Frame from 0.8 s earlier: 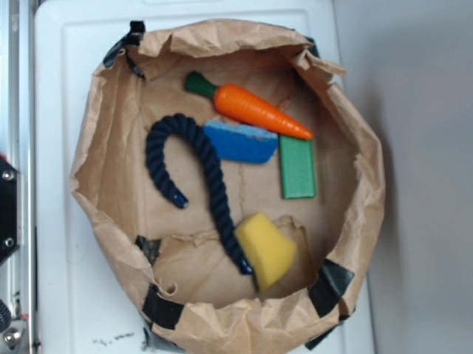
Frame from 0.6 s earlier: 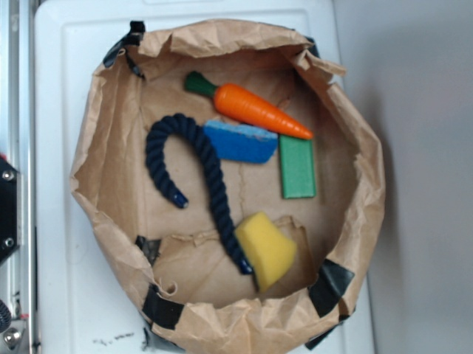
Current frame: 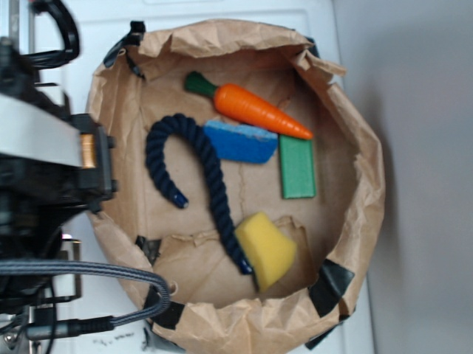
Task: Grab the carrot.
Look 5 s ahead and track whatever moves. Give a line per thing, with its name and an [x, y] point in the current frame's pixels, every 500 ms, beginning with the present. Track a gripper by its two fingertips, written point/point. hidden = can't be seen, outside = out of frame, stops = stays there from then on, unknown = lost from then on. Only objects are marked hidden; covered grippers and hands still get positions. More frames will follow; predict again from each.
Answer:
orange toy carrot: [248, 106] [248, 106] [248, 106] [248, 106] [248, 106] [248, 106] [248, 106] [248, 106] hidden [249, 147] [239, 144]
blue sponge: [239, 142] [239, 142] [239, 142] [239, 142] [239, 142] [239, 142] [239, 142] [239, 147] [239, 169] [242, 177] [231, 185]
green block: [297, 166] [297, 166] [297, 166] [297, 166] [297, 166] [297, 166] [297, 166] [296, 171] [293, 194] [296, 202] [283, 207]
yellow sponge: [265, 250] [265, 250] [265, 250] [265, 250] [265, 250] [265, 250] [265, 250] [266, 250] [271, 263] [271, 269] [271, 274]
dark blue rope: [195, 180] [195, 180] [195, 180] [195, 180] [195, 180] [195, 180] [195, 180] [194, 183] [191, 190] [189, 191] [185, 188]
black robot gripper: [63, 198]/[63, 140] [147, 196]/[148, 140] [199, 173]/[204, 120] [251, 151]/[261, 100] [237, 133]/[247, 85] [228, 122]/[238, 77] [231, 115]/[242, 74] [234, 144]/[241, 108] [250, 164]/[256, 130] [251, 170]/[258, 136] [226, 168]/[237, 130]

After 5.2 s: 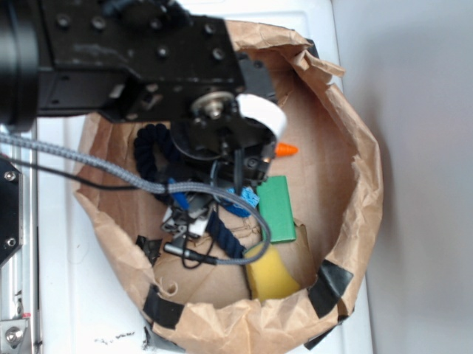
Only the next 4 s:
orange toy carrot: [234, 143] [233, 141] [233, 141] [233, 141] [233, 141] [231, 142] [226, 143] [204, 163] [155, 161]
blue sponge: [225, 187] [225, 187] [225, 187] [225, 187] [225, 187] [228, 189] [228, 193] [209, 212] [226, 186]
green block: [276, 209] [276, 209] [276, 209] [276, 209] [276, 209] [279, 208] [285, 206] [286, 202] [281, 201]
dark blue rope: [183, 186] [183, 186] [183, 186] [183, 186] [183, 186] [186, 186] [188, 187] [174, 205] [191, 209]
black robot gripper: [213, 167]/[226, 127] [234, 155]/[248, 114] [276, 134]/[288, 93] [255, 133]/[266, 90] [256, 139]/[264, 98] [262, 153]/[267, 118] [268, 156]/[269, 130] [248, 179]/[253, 153] [205, 180]/[213, 151]

